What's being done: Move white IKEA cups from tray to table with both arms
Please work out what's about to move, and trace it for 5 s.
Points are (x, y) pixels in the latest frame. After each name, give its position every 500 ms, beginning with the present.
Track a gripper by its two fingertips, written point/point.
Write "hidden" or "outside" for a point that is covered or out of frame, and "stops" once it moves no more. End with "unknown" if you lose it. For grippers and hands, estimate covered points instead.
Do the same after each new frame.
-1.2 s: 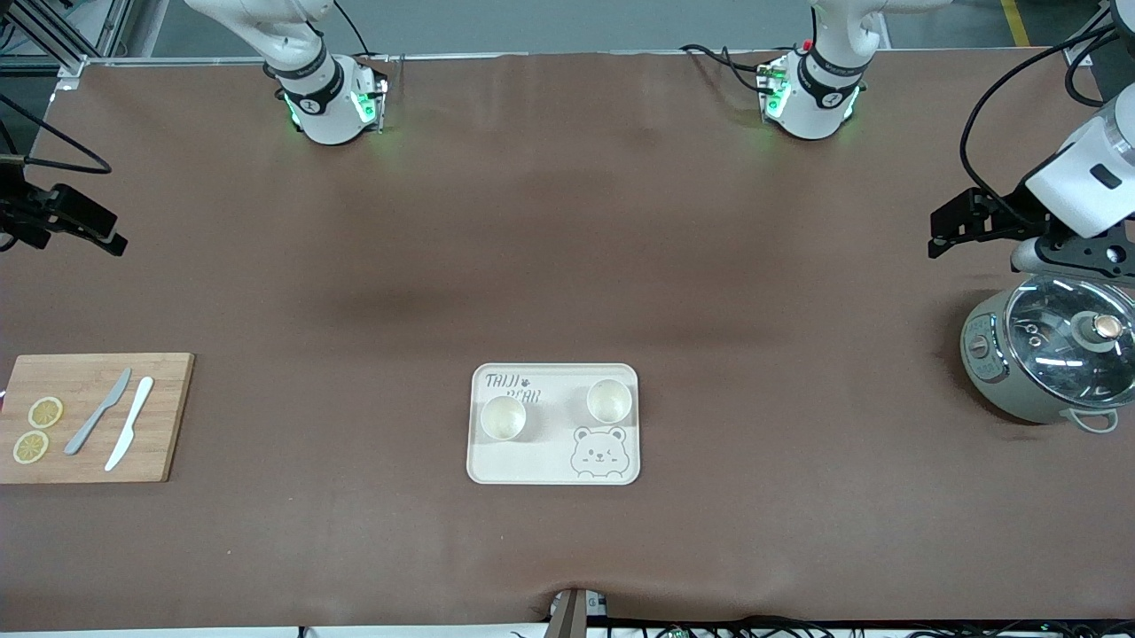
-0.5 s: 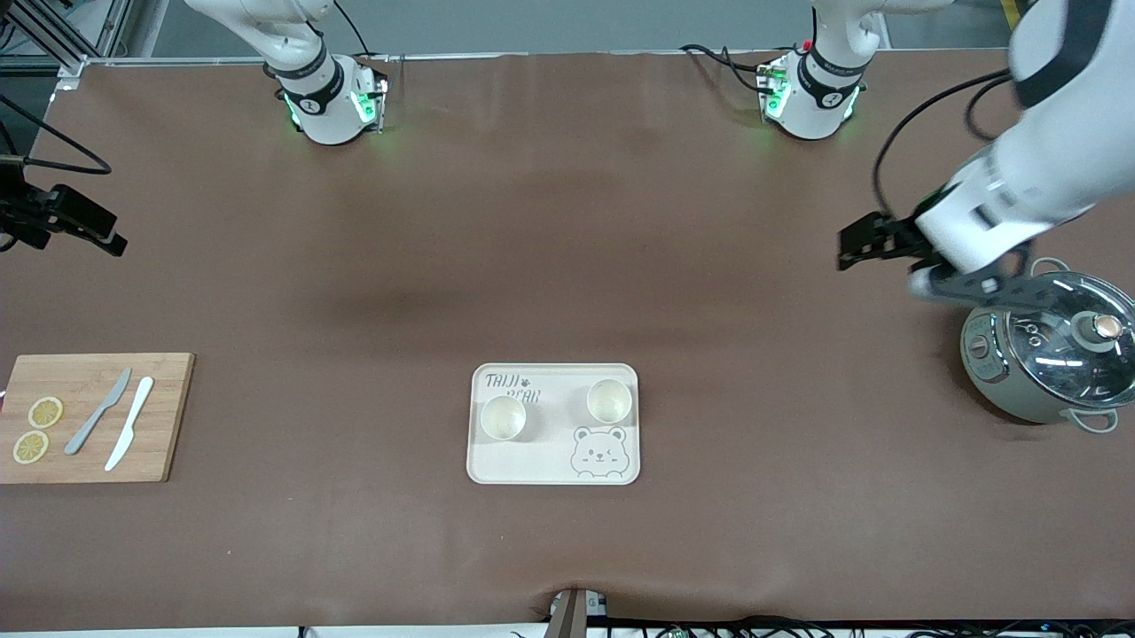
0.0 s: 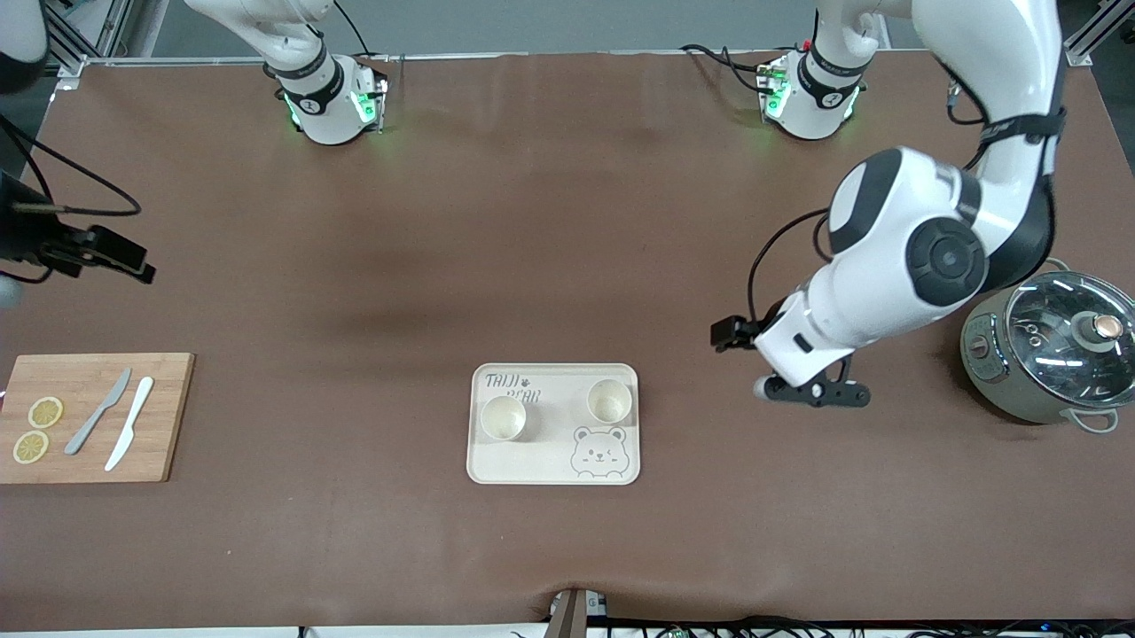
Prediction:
white cup: (504, 418) (504, 418) (504, 418) (504, 418) (504, 418) (504, 418) (503, 419) (497, 421) (444, 444) (358, 466) (290, 471)
robot's left gripper: (720, 345)/(778, 351) (663, 385)/(719, 386) (603, 420)/(655, 423) (600, 440)/(651, 444) (600, 431)/(652, 436) (617, 399)/(668, 407) (617, 396)/(667, 403) (613, 403)/(662, 410) (622, 407)/(648, 409) (636, 409)/(639, 409) (718, 389)/(720, 390)
robot's right gripper: (84, 272)/(151, 277) (203, 337)/(260, 342) (296, 377)/(346, 389) (380, 415)/(425, 431) (430, 414)/(475, 427) (460, 408)/(505, 419) (467, 416)/(492, 421) (483, 420)/(484, 420) (434, 441)/(435, 441) (338, 471)/(340, 471) (253, 479)/(255, 479)

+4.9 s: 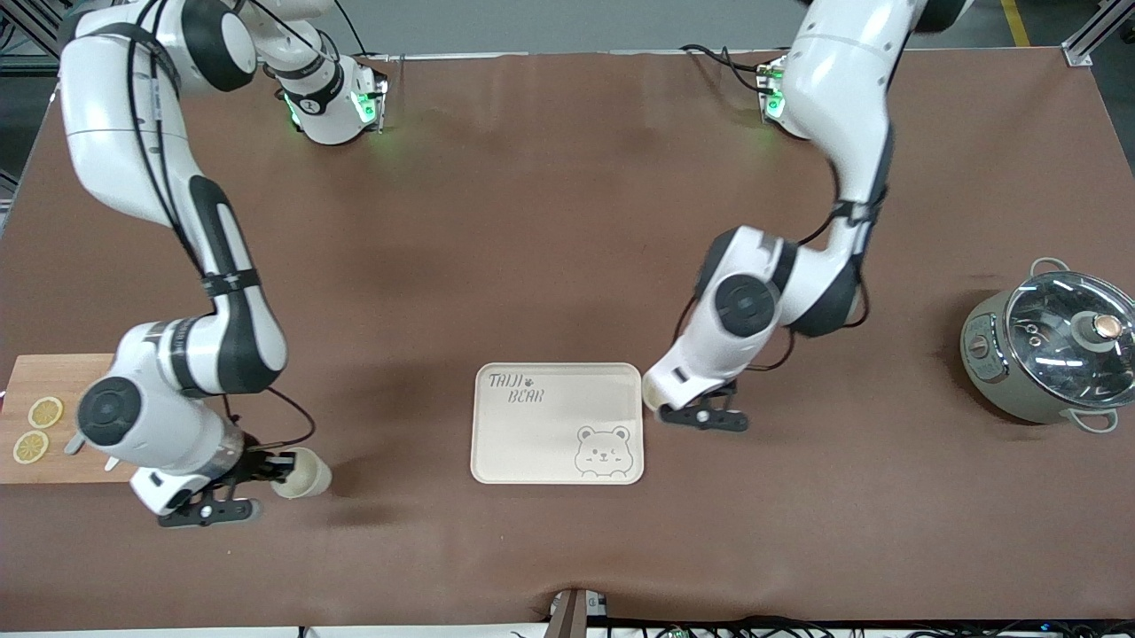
white cup: (301, 473) (264, 465) (253, 457) (262, 452) stops
robot's left gripper: (682, 395)/(684, 395) (799, 344)/(801, 344) (813, 323)/(815, 323) (812, 325)/(814, 326) (811, 328)/(826, 334) (807, 310)/(855, 326) (880, 329)/(936, 342) (942, 284)/(1011, 292) (983, 238)/(1062, 248) stops
robot's right gripper: (280, 478)/(282, 478) (218, 474)/(220, 473) (239, 459)/(241, 459) (227, 462)/(258, 455) (193, 469)/(245, 457) (146, 440)/(205, 432) (105, 385)/(170, 386) (64, 319)/(135, 321) (33, 271)/(109, 276) (44, 258)/(117, 264) (52, 259)/(124, 267)

